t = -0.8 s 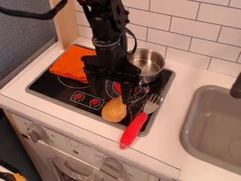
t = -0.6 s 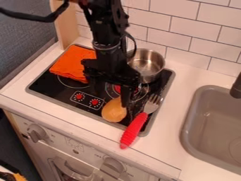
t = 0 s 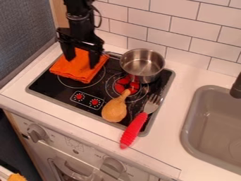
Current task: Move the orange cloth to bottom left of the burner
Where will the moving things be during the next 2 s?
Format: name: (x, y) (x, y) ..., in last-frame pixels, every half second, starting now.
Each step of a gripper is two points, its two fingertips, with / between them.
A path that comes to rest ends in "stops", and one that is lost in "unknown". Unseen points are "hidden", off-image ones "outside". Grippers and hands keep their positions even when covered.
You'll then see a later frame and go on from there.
orange cloth: (79, 64) (79, 64) (79, 65) (71, 73) (60, 86)
black robot gripper: (70, 60)/(93, 68) (68, 60)/(87, 67) (68, 61)/(85, 69) (60, 69)/(77, 77) (48, 80)/(66, 88)

